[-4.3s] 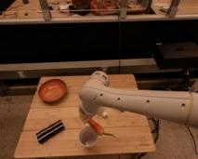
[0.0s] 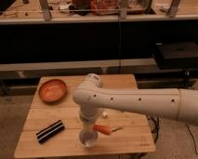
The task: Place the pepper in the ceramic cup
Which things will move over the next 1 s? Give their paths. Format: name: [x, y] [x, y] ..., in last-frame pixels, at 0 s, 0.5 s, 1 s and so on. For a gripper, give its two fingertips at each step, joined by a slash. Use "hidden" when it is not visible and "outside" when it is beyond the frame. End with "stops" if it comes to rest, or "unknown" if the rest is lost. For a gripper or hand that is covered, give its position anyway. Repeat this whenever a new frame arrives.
orange-red pepper: [102, 129] [97, 133] [92, 135]
robot gripper: [88, 130]/[90, 125] [83, 135]/[85, 130] [77, 137]/[80, 132]

